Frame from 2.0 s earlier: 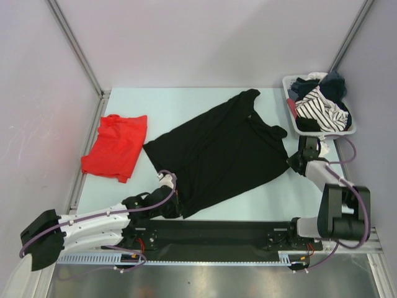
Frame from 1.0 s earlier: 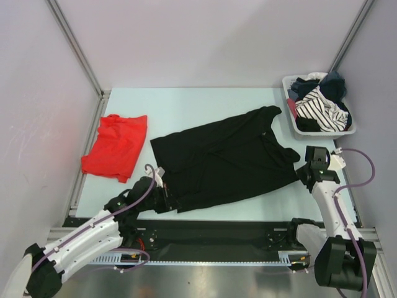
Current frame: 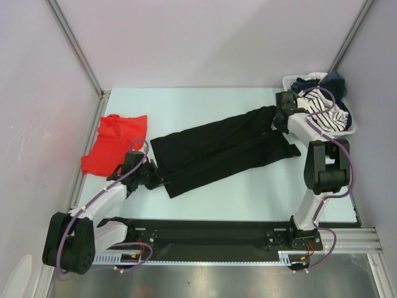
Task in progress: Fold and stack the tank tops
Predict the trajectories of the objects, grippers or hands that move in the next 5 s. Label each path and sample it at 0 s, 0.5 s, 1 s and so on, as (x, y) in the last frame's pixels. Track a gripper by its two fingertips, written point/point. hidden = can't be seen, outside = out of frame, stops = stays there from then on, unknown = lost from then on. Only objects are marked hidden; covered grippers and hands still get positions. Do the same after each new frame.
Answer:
robot's left gripper: (169, 181)/(169, 181) (168, 173)/(168, 173) (152, 168)/(166, 159) (160, 164)/(178, 159) (168, 162)/(181, 160) (174, 157)/(174, 157) (165, 156)/(165, 156) (159, 160)/(168, 157) (151, 144)/(167, 138) (157, 145)/(162, 144) (159, 148)/(159, 148)
robot's right gripper: (282, 128)/(282, 128) (279, 121)/(279, 121) (273, 118)/(286, 127) (275, 138)/(287, 147) (278, 146)/(288, 156) (281, 147)/(288, 154) (289, 148)/(289, 148) (291, 143)/(295, 147) (285, 139)/(295, 150) (285, 152)/(290, 156) (284, 152)/(284, 152)

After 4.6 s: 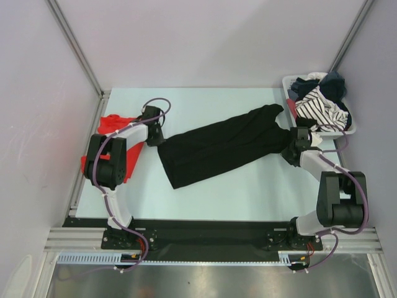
black tank top: (220, 145) (220, 146) (220, 146) (216, 147) (214, 148) (213, 148) (213, 148) (213, 148) (214, 148) (213, 149) (209, 149)
robot's left gripper: (159, 144)/(159, 144) (159, 155)/(159, 155) (171, 180)/(171, 180) (197, 205)/(197, 205) (192, 207)/(205, 205) (169, 183)/(183, 180) (170, 179)/(185, 176) (173, 141)/(185, 136) (183, 122)/(193, 117) (198, 115)/(198, 115) (182, 111)/(193, 106)
robot's right gripper: (286, 157)/(287, 157) (284, 147)/(284, 147) (265, 128)/(265, 128) (241, 109)/(241, 109) (228, 100)/(233, 106) (235, 99)/(245, 108) (230, 97)/(240, 106) (217, 90)/(224, 98) (225, 94)/(234, 103) (230, 107)/(239, 116) (232, 146)/(243, 154)

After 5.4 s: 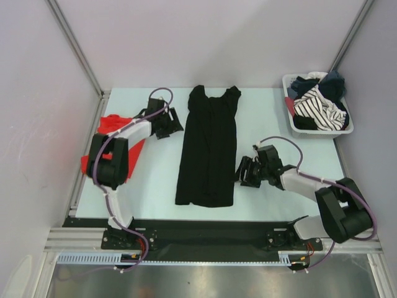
black tank top: (209, 149) (209, 149) (212, 152) (215, 156) (216, 153) (216, 146) (216, 139) (216, 135) (216, 131) (216, 128) (216, 127)
robot's left gripper: (170, 135)/(183, 129) (170, 178)/(184, 176) (175, 195)/(187, 194) (186, 207)/(196, 207) (187, 211)/(187, 211) (184, 200)/(184, 200) (186, 169)/(186, 169) (185, 136)/(185, 136) (183, 127)/(183, 127) (184, 114)/(184, 114) (173, 126)/(188, 121)
robot's right gripper: (231, 180)/(240, 183) (227, 199)/(228, 200) (242, 206)/(242, 206) (248, 209)/(248, 209) (249, 208)/(249, 208) (246, 188)/(246, 188) (245, 163)/(245, 163) (240, 131)/(240, 131) (244, 122)/(244, 122) (242, 112)/(242, 112) (241, 119)/(252, 125)

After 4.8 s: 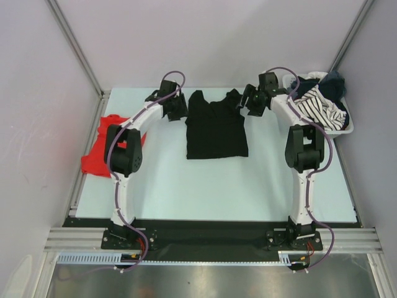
black tank top: (216, 127) (216, 127) (216, 127) (216, 127) (216, 129) (218, 141) (223, 158) stops
robot's left gripper: (180, 119)/(189, 116) (171, 139)/(186, 135) (180, 155)/(192, 153) (184, 158)/(193, 158) (188, 157)/(188, 157) (188, 171)/(188, 171) (191, 192)/(191, 192) (192, 194)/(192, 194) (192, 194)/(192, 194) stops
robot's right gripper: (237, 108)/(248, 114) (246, 141)/(256, 146) (241, 153)/(249, 156) (245, 154)/(245, 154) (247, 155)/(247, 155) (255, 165)/(255, 165) (259, 189)/(259, 189) (256, 174)/(263, 176) (222, 170)/(222, 170) (217, 156)/(217, 156) (215, 131)/(215, 131)

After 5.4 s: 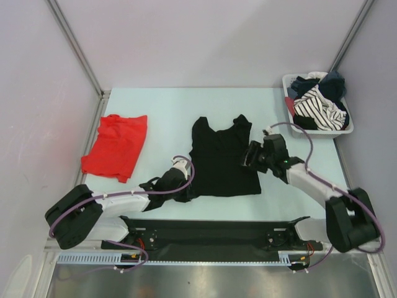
black tank top: (223, 161) (223, 163) (222, 163) (221, 166) (219, 165) (218, 159) (218, 149) (217, 144) stops
robot's left gripper: (195, 196)/(195, 196) (194, 198)/(194, 198) (194, 199)/(194, 199) (191, 201)/(191, 201) (190, 201)/(190, 201) (188, 173)/(188, 173) (183, 142)/(183, 142) (185, 133)/(185, 133) (170, 137)/(187, 131) (190, 134)/(194, 133) (191, 135)/(192, 134)
robot's right gripper: (239, 162)/(249, 165) (258, 190)/(267, 194) (258, 192)/(258, 192) (261, 188)/(261, 188) (262, 187)/(262, 187) (255, 157)/(255, 157) (248, 127)/(248, 127) (244, 119)/(245, 120) (247, 126)/(257, 133) (237, 124)/(237, 124) (238, 129)/(238, 129)

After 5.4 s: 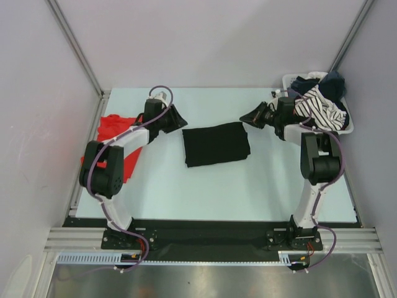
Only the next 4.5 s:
black tank top: (216, 145) (216, 145) (216, 145) (216, 145) (216, 145) (218, 144) (210, 147) (207, 153) stops
robot's left gripper: (180, 126)/(187, 123) (204, 147)/(210, 145) (187, 154)/(195, 151) (174, 152)/(190, 147) (185, 148)/(196, 145) (196, 145)/(196, 145) (187, 144)/(187, 144) (182, 156)/(182, 156) (171, 157)/(189, 153) (184, 147)/(187, 146)
robot's right gripper: (240, 119)/(240, 119) (226, 148)/(226, 148) (238, 146)/(238, 146) (244, 131)/(255, 136) (239, 139)/(245, 141) (241, 141)/(241, 141) (232, 140)/(232, 140) (230, 146)/(233, 146) (227, 142)/(241, 145) (223, 142)/(226, 142)

